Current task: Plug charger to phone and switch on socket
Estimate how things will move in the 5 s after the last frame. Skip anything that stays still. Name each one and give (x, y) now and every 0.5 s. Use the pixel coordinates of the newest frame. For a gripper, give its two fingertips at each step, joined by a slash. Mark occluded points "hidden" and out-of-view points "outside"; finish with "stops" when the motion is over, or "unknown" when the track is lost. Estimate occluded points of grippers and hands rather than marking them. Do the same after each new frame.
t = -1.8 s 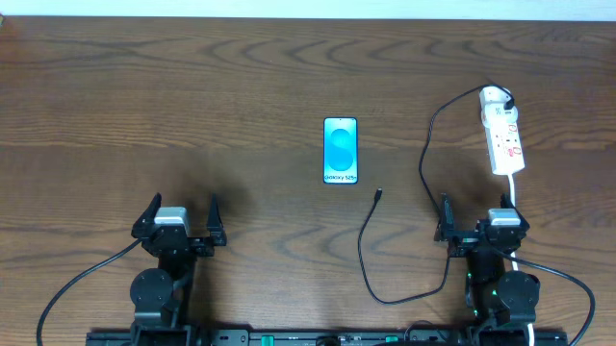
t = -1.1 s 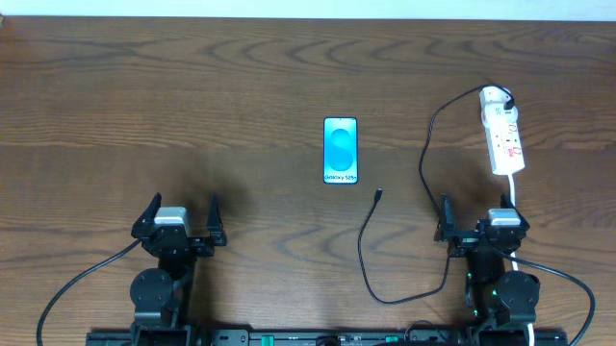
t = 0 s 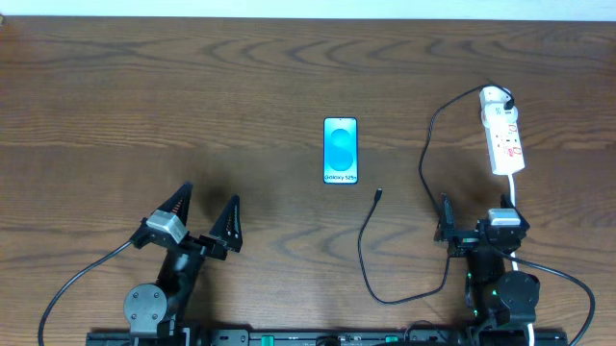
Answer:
robot's left gripper: (188, 184)/(234, 195) (185, 175)/(233, 174) (242, 175)/(277, 166) (257, 152)/(307, 148) (280, 124)/(329, 124) (301, 132)/(346, 129) (320, 137)/(362, 135) (319, 137)/(361, 137) (323, 137)/(365, 141) (320, 145)/(360, 150) (322, 145)/(362, 151)

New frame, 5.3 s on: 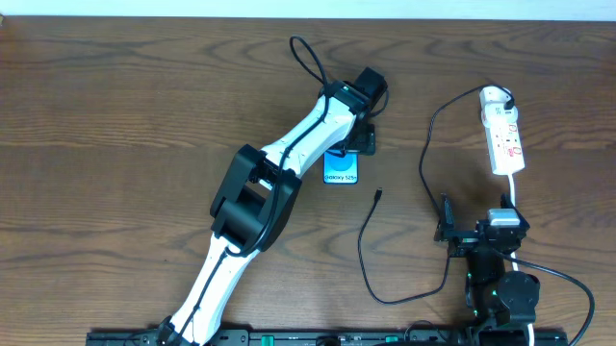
blue Galaxy smartphone: (340, 150) (340, 150) (340, 150) (339, 150) (339, 151) (346, 161) stops
robot's left gripper: (320, 145)/(360, 149) (320, 145)/(360, 149) (321, 145)/(359, 149) (324, 145)/(357, 148) (324, 146)/(357, 149) (330, 156)/(364, 157) (324, 151)/(364, 143) (329, 151)/(371, 152) (325, 152)/(366, 151) (330, 153)/(372, 152) (331, 154)/(372, 153)

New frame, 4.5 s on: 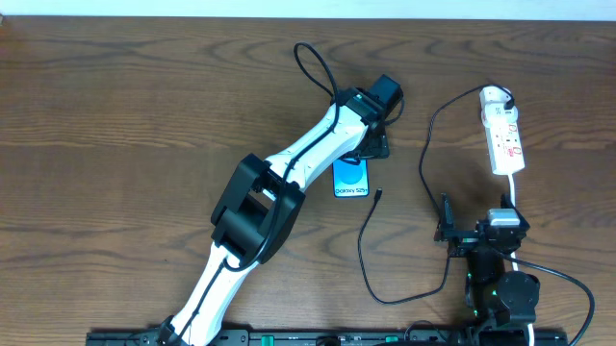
blue Galaxy smartphone: (349, 163) (349, 163) (349, 163) (349, 163) (349, 163) (349, 165) (350, 165) (361, 158) (358, 122) (346, 108) (324, 90)
robot's left gripper: (330, 153)/(372, 152) (331, 154)/(372, 153) (329, 158)/(370, 158) (330, 158)/(369, 160) (332, 158)/(367, 159) (334, 158)/(365, 159) (334, 162)/(366, 163) (349, 157)/(378, 144) (350, 129)/(362, 100) (339, 122)/(349, 89) (318, 100)/(325, 65)
robot's right gripper: (445, 196)/(500, 194) (445, 196)/(500, 194) (445, 196)/(500, 194) (445, 196)/(500, 194) (445, 196)/(500, 194) (445, 196)/(500, 194) (445, 196)/(500, 194) (445, 196)/(500, 194) (445, 196)/(500, 194) (445, 196)/(500, 194) (413, 208)/(456, 188)

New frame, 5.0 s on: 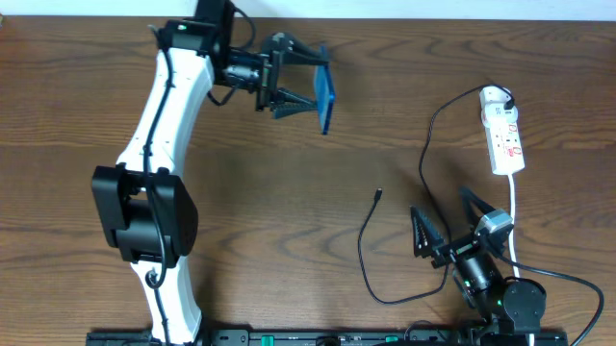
blue Galaxy smartphone: (324, 90) (314, 86) (314, 85) (314, 83) stops
robot's left gripper: (318, 100)/(325, 65) (308, 96)/(314, 60) stops
robot's right gripper: (413, 208)/(456, 188) (409, 194)/(452, 176) (383, 182)/(430, 177) (319, 137)/(376, 122) (300, 105)/(341, 100) (308, 95)/(332, 94) (311, 94)/(329, 94) (311, 94)/(325, 94) (310, 94)/(321, 94) (310, 93)/(321, 93) (316, 93)/(316, 93)

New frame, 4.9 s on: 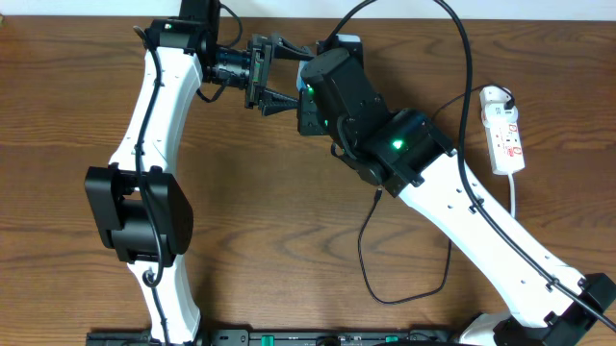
blue Galaxy smartphone: (311, 81) (314, 79) (332, 77) (333, 78) (322, 79) (312, 80) (311, 77) (306, 78) (306, 78) (305, 81) (299, 90)
robot's left gripper: (305, 98)/(313, 62) (304, 104)/(314, 54) (301, 105)/(314, 56) (304, 104)/(313, 55) (306, 97)/(312, 61) (307, 93)/(312, 63) (308, 87)/(311, 70) (309, 85)/(311, 71) (309, 83)/(310, 74) (309, 80)/(309, 78) (296, 90)/(296, 88)
robot's right gripper: (315, 93)/(317, 93) (319, 92)/(319, 92) (347, 77)/(347, 77) (338, 80)/(338, 80) (322, 86)/(322, 86) (318, 82)/(318, 82) (316, 78)/(316, 78) (311, 80)/(311, 80) (312, 80)/(312, 80) (311, 64)/(313, 89) (366, 51)/(398, 95)

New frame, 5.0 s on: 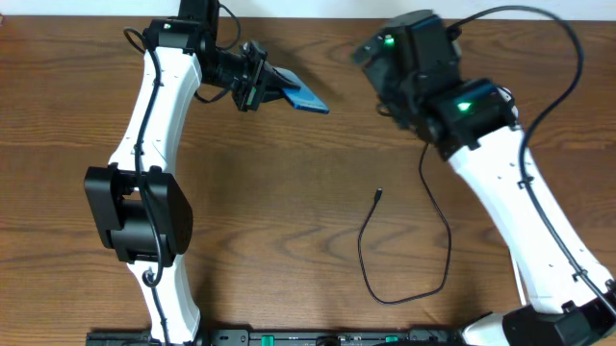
blue Galaxy smartphone: (299, 90) (290, 99) (283, 105) (283, 105) (283, 105) (283, 105) (283, 105) (288, 100) (314, 78) (345, 67) (352, 60)
black charger cable: (430, 200) (430, 200) (430, 200) (430, 200) (430, 200) (430, 200) (430, 200) (430, 200) (427, 194) (419, 187) (411, 181)
robot's left gripper: (296, 90)/(296, 88) (282, 102)/(283, 102) (282, 105)/(283, 105) (281, 105)/(283, 105) (281, 105)/(283, 105) (281, 105)/(283, 105) (281, 105)/(283, 105) (281, 105)/(283, 105) (317, 79)/(318, 78) (354, 70)/(354, 70) (355, 62)/(356, 62)
robot's right gripper: (366, 51)/(398, 95) (390, 171)/(436, 189) (378, 195)/(397, 202) (375, 198)/(391, 205) (375, 202)/(384, 206) (375, 201)/(382, 205) (375, 200)/(381, 204) (377, 201)/(377, 201) (366, 172)/(366, 172) (343, 159)/(343, 159) (345, 145)/(345, 145)

